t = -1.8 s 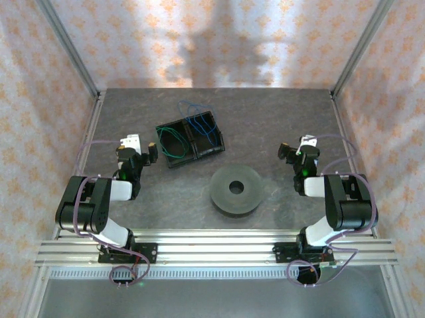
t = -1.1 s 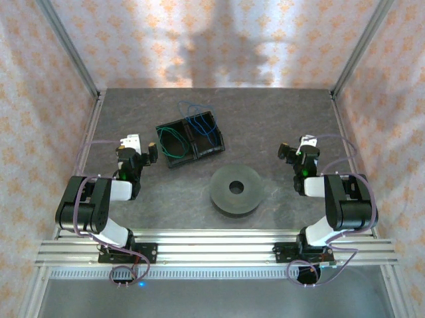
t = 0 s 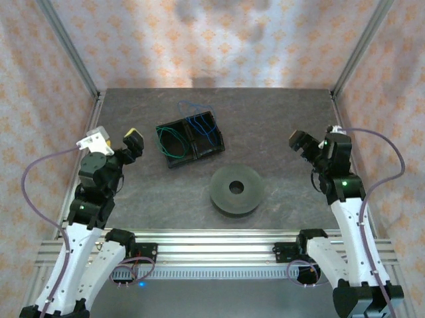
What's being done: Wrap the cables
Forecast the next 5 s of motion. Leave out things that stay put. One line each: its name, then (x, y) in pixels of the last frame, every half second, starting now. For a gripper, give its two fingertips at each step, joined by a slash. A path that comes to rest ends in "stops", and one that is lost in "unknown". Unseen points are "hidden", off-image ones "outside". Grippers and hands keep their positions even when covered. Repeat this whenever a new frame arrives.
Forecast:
grey spool: (236, 191) (236, 191) (236, 191) (235, 186) (233, 179) (231, 173) (235, 182) (238, 183) (242, 182) (243, 171) (240, 163)
green cable: (173, 142) (173, 142) (173, 142) (173, 142) (173, 142) (173, 142) (173, 142) (167, 134) (160, 125) stops
robot's left gripper: (109, 139)/(133, 130) (132, 148)/(154, 141) (151, 162)/(169, 151) (153, 162)/(169, 150) (158, 158)/(169, 144) (152, 154)/(165, 140) (151, 145)/(159, 137) (159, 142)/(159, 142) (149, 125)/(149, 125) (151, 122)/(151, 122) (151, 126)/(151, 126)
robot's right gripper: (297, 136)/(318, 149) (270, 166)/(286, 180) (256, 181)/(267, 192) (251, 181)/(256, 189) (249, 174)/(249, 174) (246, 162)/(246, 162) (245, 172)/(245, 172) (247, 173)/(247, 173) (249, 172)/(249, 172) (246, 161)/(246, 161) (223, 153)/(231, 152)

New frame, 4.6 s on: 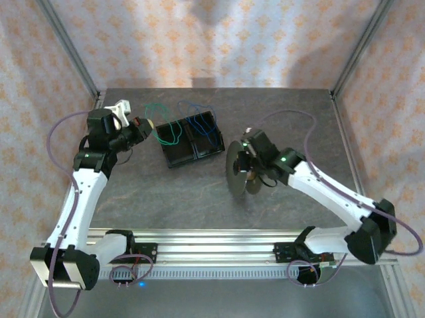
grey spool: (244, 169) (239, 162) (240, 163) (240, 164) (240, 165) (241, 169) (244, 178) (246, 187) (241, 190) (236, 194) (231, 197)
green cable: (163, 124) (161, 127) (164, 127) (185, 126) (215, 126) (235, 126) (238, 128) (242, 129) (251, 134) (261, 139) (271, 144)
robot's left gripper: (151, 124)/(151, 123) (151, 126)/(151, 126) (154, 126)/(154, 126) (170, 124)/(170, 124) (204, 117)/(204, 117) (230, 128)/(230, 128) (231, 126)/(231, 126) (233, 127)/(233, 127) (204, 156)/(223, 153) (235, 200)/(254, 203) (222, 185)/(223, 185)
robot's right gripper: (242, 159)/(243, 159) (222, 154)/(232, 152) (222, 152)/(236, 150) (226, 147)/(242, 146) (245, 135)/(255, 141) (250, 133)/(251, 136) (251, 133)/(255, 139) (253, 139)/(253, 139) (284, 143)/(284, 143) (292, 148)/(292, 148) (291, 147)/(291, 147)

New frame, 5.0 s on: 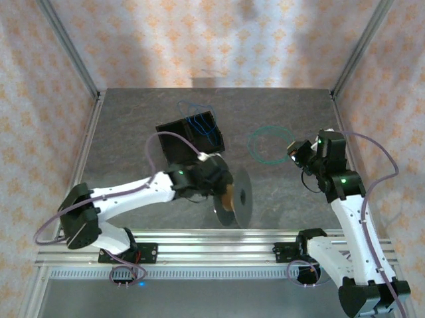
grey spool: (231, 197) (217, 181) (203, 164) (202, 167) (202, 169) (206, 167) (212, 166) (216, 163) (219, 161) (221, 159) (221, 158)
green cable: (271, 144) (263, 145) (255, 145) (250, 146) (245, 147) (242, 145) (240, 141) (239, 147) (239, 150) stops
robot's left gripper: (223, 185)/(224, 185) (204, 158)/(205, 157) (201, 148)/(202, 149) (197, 144)/(207, 151) (177, 141)/(201, 149) (177, 168)/(188, 169) (196, 164)/(197, 164) (201, 155)/(205, 158) (191, 150)/(211, 161) (193, 151)/(208, 156) (199, 147)/(213, 153)
robot's right gripper: (291, 147)/(291, 147) (278, 142)/(278, 142) (280, 143)/(280, 143) (273, 142)/(273, 142) (267, 143)/(267, 143) (262, 137)/(262, 137) (264, 135)/(264, 135) (262, 141)/(262, 141) (260, 144)/(260, 144) (258, 143)/(258, 143) (257, 141)/(257, 141)

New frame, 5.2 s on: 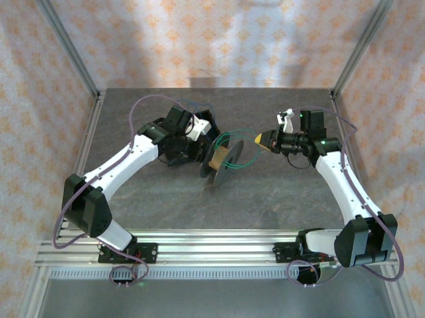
grey spool: (221, 158) (220, 160) (220, 160) (220, 160) (218, 155) (215, 146) (211, 137) (209, 137) (207, 143) stops
green cable: (236, 148) (236, 150) (235, 150) (232, 150) (228, 147) (224, 142) (220, 137) (219, 136) (221, 139) (219, 139) (215, 136)
robot's left gripper: (200, 151)/(212, 156) (203, 153)/(212, 158) (205, 151)/(214, 155) (209, 153)/(209, 153) (196, 142)/(196, 142) (190, 132)/(190, 132) (195, 131)/(195, 131) (198, 137)/(199, 137) (197, 140)/(197, 140) stops
robot's right gripper: (257, 141)/(257, 141) (256, 141)/(256, 141) (255, 142)/(255, 142) (253, 143)/(253, 143) (252, 136)/(258, 142) (261, 123)/(266, 126) (221, 145)/(223, 145) (210, 143)/(217, 142) (205, 139)/(211, 138) (211, 143)/(217, 141) (214, 156)/(220, 154)

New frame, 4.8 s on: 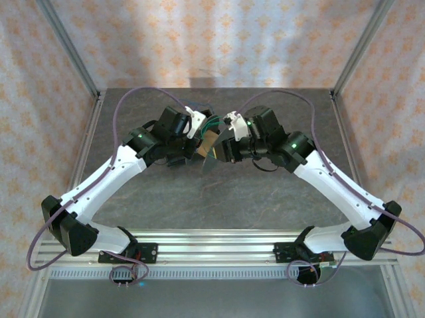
grey spool: (210, 144) (209, 143) (205, 141) (201, 139) (203, 138) (204, 138) (205, 139) (205, 139) (198, 127) (181, 109) (189, 109)
green cable: (216, 136) (214, 137) (215, 135) (215, 132) (218, 131) (220, 129) (219, 129) (219, 129) (218, 129) (227, 134) (224, 135)
robot's left gripper: (196, 141)/(197, 141) (196, 141)/(197, 141) (192, 138)/(192, 138) (186, 137)/(186, 137) (187, 137)/(187, 137) (187, 136)/(187, 136) (188, 137)/(188, 137) (189, 137)/(189, 137) (178, 125)/(178, 125) (155, 108)/(156, 108) (145, 90)/(145, 89)
robot's right gripper: (215, 151)/(220, 149) (214, 158)/(218, 156) (230, 145)/(230, 145) (253, 142)/(253, 142) (238, 135)/(245, 138) (235, 131)/(240, 134) (219, 143)/(225, 142) (215, 142)/(219, 140) (234, 141)/(234, 141) (250, 155)/(250, 155) (245, 168)/(245, 168)

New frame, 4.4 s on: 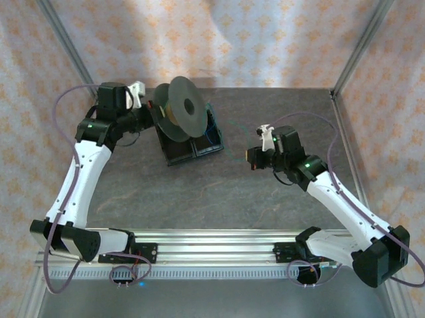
grey spool: (180, 109) (187, 109) (195, 109) (203, 109) (206, 106) (211, 105) (216, 108) (216, 107) (215, 110) (216, 119) (214, 126)
green cable: (227, 134) (224, 134) (221, 135) (218, 136) (227, 132) (236, 131) (242, 136) (239, 135) (235, 133) (228, 128) (230, 127)
robot's left gripper: (162, 112)/(162, 112) (144, 90)/(145, 89) (164, 93)/(164, 93) (188, 106)/(189, 106) (189, 108)/(189, 108) (193, 105)/(193, 105) (196, 106)/(196, 106) (196, 107)/(196, 107) (192, 100)/(192, 100) (202, 107)/(203, 107) (201, 123)/(201, 123)
robot's right gripper: (248, 153)/(248, 153) (247, 166)/(247, 166) (241, 154)/(241, 154) (237, 109)/(237, 109) (246, 123)/(258, 122) (249, 129)/(261, 128) (250, 127)/(259, 124) (252, 126)/(259, 123) (247, 136)/(247, 136) (247, 126)/(247, 126) (255, 112)/(255, 112)

